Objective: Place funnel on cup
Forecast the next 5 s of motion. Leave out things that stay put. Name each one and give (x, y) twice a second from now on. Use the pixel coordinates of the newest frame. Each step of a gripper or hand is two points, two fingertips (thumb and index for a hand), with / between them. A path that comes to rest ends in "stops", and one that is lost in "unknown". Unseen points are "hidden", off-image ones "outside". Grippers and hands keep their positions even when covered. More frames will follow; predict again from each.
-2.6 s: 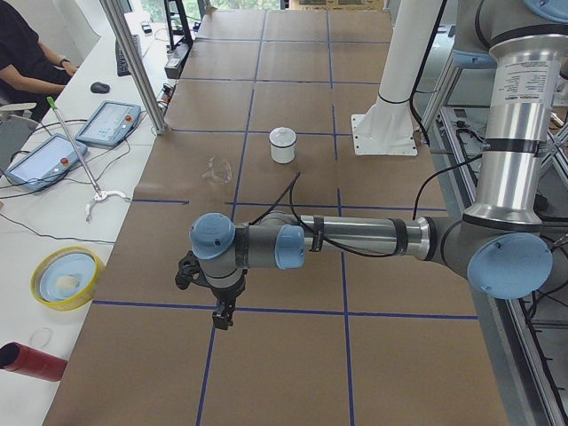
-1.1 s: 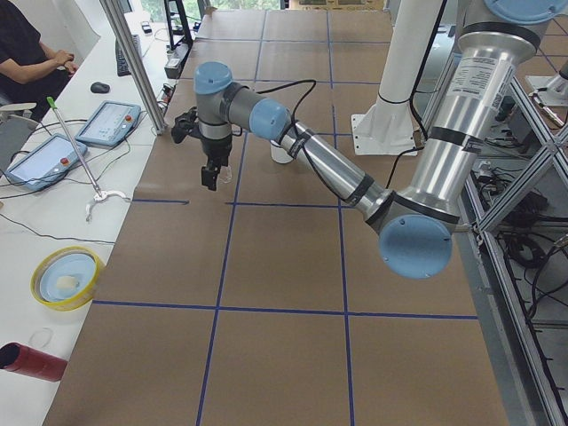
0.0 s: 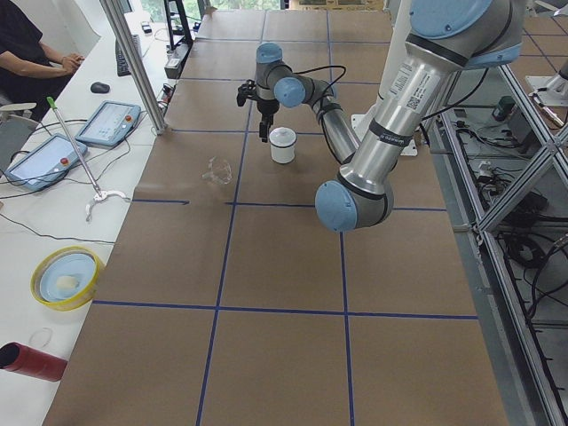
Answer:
white round lid: (282, 136) (282, 136) (282, 136) (282, 136) (282, 136) (281, 133) (278, 128) (275, 143) (272, 165) (270, 182) (270, 189)
robot's left gripper: (268, 141)/(273, 125) (274, 139)/(278, 124) (277, 138)/(280, 126) (279, 136)/(282, 126) (280, 137)/(283, 128) (281, 134)/(283, 128) (281, 126)/(283, 120) (272, 136)/(274, 130) (271, 162)/(273, 155) (269, 179)/(271, 173) (265, 181)/(270, 166)

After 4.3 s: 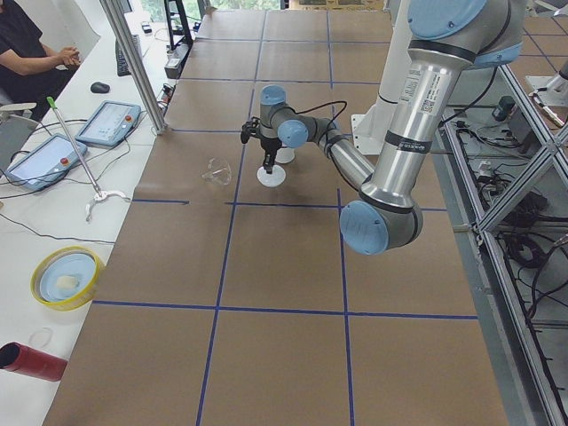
white round lid: (271, 176) (270, 187) stops
clear funnel: (218, 172) (218, 172) (218, 172) (218, 172) (218, 172) (218, 172) (218, 172) (219, 170) (221, 157) (223, 144) (257, 128)
human hand on the left: (74, 50)/(80, 53) (74, 65)/(78, 69) (75, 66)/(78, 70) (76, 65)/(80, 68) (76, 63)/(81, 66) (74, 48)/(81, 52) (75, 50)/(81, 54) (75, 52)/(81, 56) (74, 50)/(81, 54) (73, 47)/(80, 51) (74, 53)/(80, 56)
robot's left gripper: (270, 173)/(272, 166) (267, 184)/(271, 174) (257, 176)/(262, 159) (237, 170)/(235, 151) (219, 167)/(209, 148) (214, 169)/(204, 150) (217, 170)/(207, 152) (214, 166)/(210, 158) (207, 145)/(206, 144) (223, 124)/(223, 123) (258, 110)/(257, 108)

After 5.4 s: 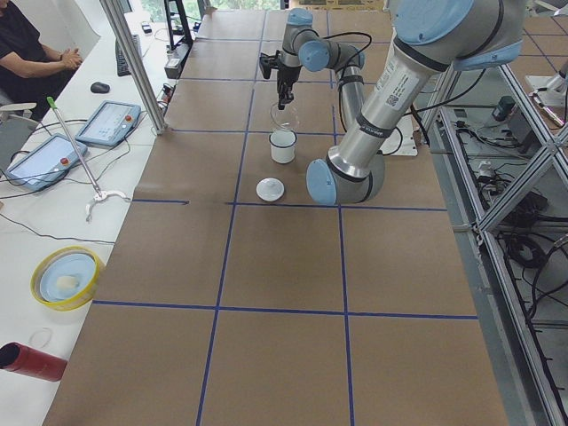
clear funnel: (285, 116) (286, 123) (285, 128) (284, 132) stops
human hand on the left: (75, 58)/(81, 61) (74, 66)/(78, 69) (73, 69)/(77, 72) (73, 70)/(77, 73) (73, 70)/(76, 74) (73, 70)/(76, 74) (73, 70)/(76, 74) (73, 66)/(78, 69) (74, 60)/(81, 63) stops
robot's left gripper: (281, 110)/(281, 109) (285, 118)/(285, 118) (285, 122)/(284, 118) (287, 123)/(284, 112) (284, 119)/(282, 105) (254, 127)/(257, 110) (220, 174)/(231, 155) (224, 245)/(237, 220) (241, 309)/(253, 278) (249, 322)/(259, 290) (253, 326)/(262, 293)

